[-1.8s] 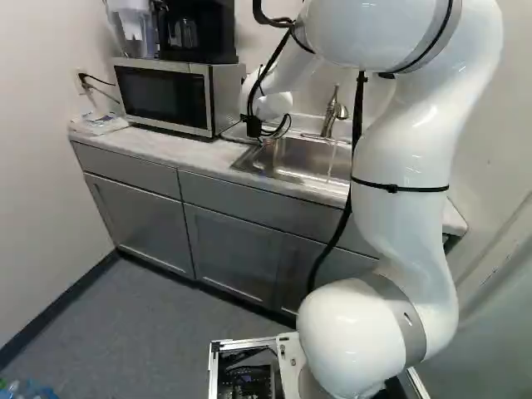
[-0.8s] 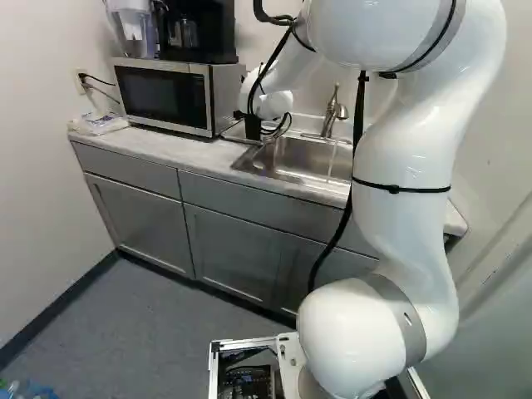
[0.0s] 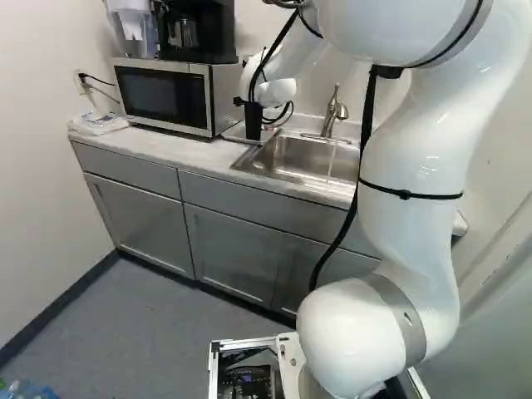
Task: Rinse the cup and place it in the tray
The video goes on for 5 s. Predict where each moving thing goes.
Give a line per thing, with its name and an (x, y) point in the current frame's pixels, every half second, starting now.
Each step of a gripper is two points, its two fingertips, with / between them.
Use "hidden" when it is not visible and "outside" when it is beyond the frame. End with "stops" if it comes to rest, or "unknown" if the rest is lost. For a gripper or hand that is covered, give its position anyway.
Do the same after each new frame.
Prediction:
black robot gripper: (239, 98)/(271, 103) (240, 90)/(273, 95) (249, 83)/(281, 88) (261, 83)/(293, 88) (273, 84)/(305, 89) (284, 81)/(317, 86) (291, 75)/(324, 80) (297, 74)/(330, 78) (302, 72)/(336, 76) (306, 72)/(340, 77) (308, 76)/(342, 81)

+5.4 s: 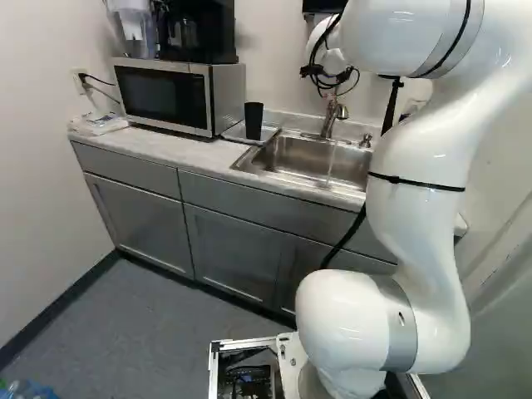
black robot gripper: (310, 80)/(344, 85) (310, 80)/(344, 85) (310, 81)/(344, 86) (309, 83)/(343, 88) (307, 84)/(343, 89) (303, 86)/(340, 91) (298, 88)/(335, 94) (292, 91)/(330, 96) (290, 99)/(330, 105) (296, 115)/(336, 120) (302, 130)/(343, 136)

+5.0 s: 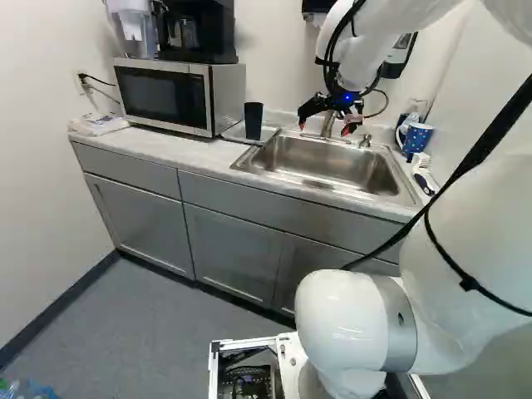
black cup: (254, 121) (254, 121) (255, 121) (262, 119) (269, 117) (278, 115) (275, 112) (266, 109) stops

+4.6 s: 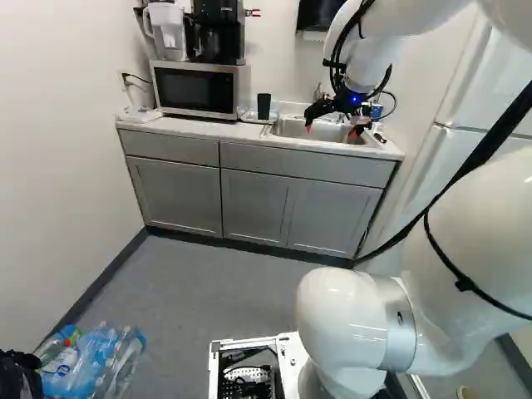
black robot gripper: (308, 131)/(349, 138) (308, 131)/(349, 138) (307, 133)/(347, 139) (304, 138)/(344, 144) (299, 145)/(338, 151) (294, 152)/(332, 158) (287, 160)/(326, 167) (280, 169)/(319, 176) (275, 177)/(314, 185) (273, 181)/(312, 188) (272, 181)/(311, 190)

